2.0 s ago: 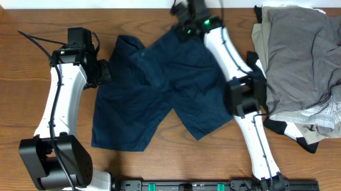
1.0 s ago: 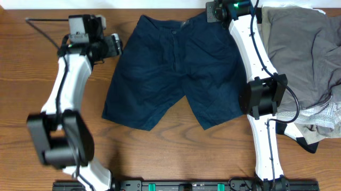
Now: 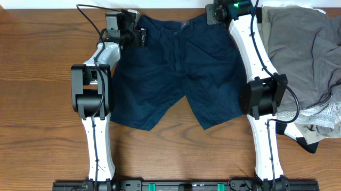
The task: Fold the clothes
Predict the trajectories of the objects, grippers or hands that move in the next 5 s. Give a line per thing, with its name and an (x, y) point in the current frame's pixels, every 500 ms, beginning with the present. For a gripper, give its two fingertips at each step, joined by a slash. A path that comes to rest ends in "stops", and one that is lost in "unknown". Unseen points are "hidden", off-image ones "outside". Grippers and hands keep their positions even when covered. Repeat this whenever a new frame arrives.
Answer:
navy blue shorts: (178, 72) (178, 71) (176, 70) (175, 73) (175, 73) (175, 73) (178, 71) (184, 67) (190, 64) (193, 62) (193, 62)
robot's left gripper: (131, 28)/(146, 31) (128, 28)/(141, 31) (108, 31)/(122, 32) (76, 39)/(93, 38) (70, 23)/(93, 20) (85, 47)/(110, 45) (85, 48)/(110, 45) (85, 47)/(110, 44) (85, 46)/(110, 44) (88, 42)/(113, 42) (115, 54)/(133, 56)
robot's right gripper: (216, 14)/(216, 14) (214, 13)/(214, 13) (211, 14)/(211, 14) (213, 11)/(219, 10) (211, 17)/(237, 15) (186, 60)/(210, 56) (172, 81)/(190, 77) (172, 79)/(191, 67) (190, 63)/(208, 51) (180, 59)/(200, 50) (190, 32)/(215, 24)

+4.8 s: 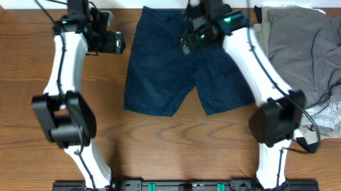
navy blue shorts: (193, 62) (193, 62) (193, 62) (193, 62) (168, 69) (148, 75) (148, 75) (148, 75) (150, 74) (155, 72) (159, 70)
robot's left gripper: (105, 45)/(126, 47) (122, 56)/(139, 57) (127, 60)/(142, 60) (136, 61)/(138, 61) (114, 66)/(115, 65) (92, 81)/(92, 81) (71, 71)/(83, 63) (69, 63)/(84, 55) (75, 61)/(91, 55) (78, 57)/(94, 52) (83, 50)/(100, 47)
robot's right gripper: (180, 43)/(203, 35) (193, 33)/(218, 25) (194, 36)/(219, 28) (194, 38)/(219, 30) (194, 38)/(219, 30) (195, 47)/(220, 43) (199, 74)/(222, 71) (209, 93)/(231, 92) (221, 90)/(221, 90) (235, 39)/(235, 39) (232, 28)/(251, 31)

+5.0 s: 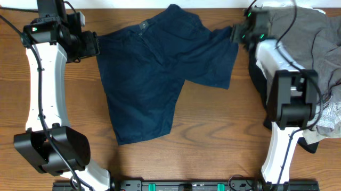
navy blue shorts: (159, 70) (160, 70) (160, 70) (160, 70) (158, 74) (147, 82) (144, 84) (144, 84) (144, 84) (147, 81) (163, 71)
robot's left gripper: (83, 50)/(100, 47) (89, 48)/(104, 45) (93, 49)/(106, 47) (97, 54)/(108, 53) (100, 61)/(100, 61) (81, 94)/(81, 93) (66, 82)/(76, 74) (39, 61)/(55, 50) stops
robot's right gripper: (232, 28)/(251, 31) (218, 34)/(240, 35) (192, 43)/(214, 40) (189, 45)/(211, 41) (189, 45)/(211, 42) (188, 47)/(211, 46) (180, 64)/(202, 62) (167, 94)/(184, 86) (170, 115)/(182, 107) (177, 113)/(177, 113) (208, 81)/(208, 81)

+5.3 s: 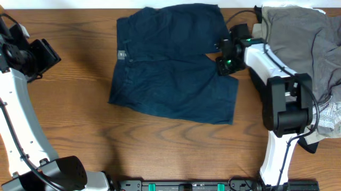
robot's left gripper: (41, 66)/(57, 55) (57, 76)/(73, 68) (75, 89)/(94, 83) (94, 93)/(115, 91) (109, 96)/(127, 98) (109, 99)/(126, 102) (119, 104)/(121, 105) (120, 102)/(120, 102) (120, 102)/(120, 102) (118, 108)/(119, 108) (110, 93)/(110, 93)
robot's right gripper: (220, 70)/(220, 70) (218, 59)/(235, 57) (208, 84)/(230, 83) (207, 104)/(229, 105) (206, 109)/(226, 111) (206, 109)/(225, 111) (207, 110)/(225, 112) (211, 119)/(230, 123) (213, 125)/(230, 130) (227, 128)/(227, 128) (246, 99)/(246, 99)

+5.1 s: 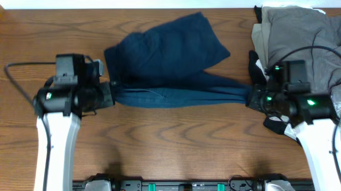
navy blue shorts: (170, 69) (182, 88) (180, 89) (173, 84) (169, 81) stops
robot's left gripper: (109, 94)/(110, 94) (104, 107)/(105, 107) (106, 89)/(107, 89) (107, 67)/(107, 67) (98, 61)/(112, 58) (88, 63)/(110, 58) (96, 72)/(116, 68) (98, 76)/(118, 73) (111, 82)/(117, 82) (119, 89)/(119, 89) (115, 91)/(118, 91)
robot's right gripper: (250, 98)/(250, 98) (261, 91)/(261, 91) (246, 67)/(246, 67) (230, 51)/(230, 51) (214, 53)/(225, 51) (212, 51)/(222, 49) (198, 56)/(198, 56) (199, 56)/(199, 56) (200, 41)/(201, 41) (210, 54)/(210, 54) (211, 64)/(211, 64)

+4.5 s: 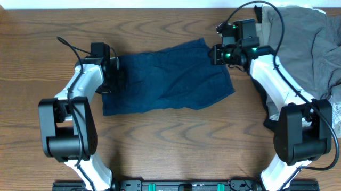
navy blue shorts: (169, 80) (169, 80) (169, 80) (169, 80) (169, 80) (170, 79) (170, 79) (165, 83) (158, 84) (154, 82) (155, 81)
robot's left gripper: (119, 88)/(119, 88) (116, 93)/(118, 92) (101, 90)/(121, 86) (95, 91)/(117, 86) (97, 97)/(117, 89) (105, 92)/(121, 86) (119, 84)/(120, 84) (110, 91)/(111, 91) (103, 93)/(104, 93) (97, 80)/(97, 80) (95, 74)/(95, 74)
robot's right gripper: (209, 54)/(209, 54) (211, 63)/(211, 63) (213, 67)/(213, 67) (212, 68)/(212, 68) (212, 68)/(212, 68) (213, 67)/(213, 67) (214, 67)/(214, 67) (201, 64)/(201, 64) (206, 67)/(206, 67) (203, 72)/(203, 72) (200, 76)/(200, 76)

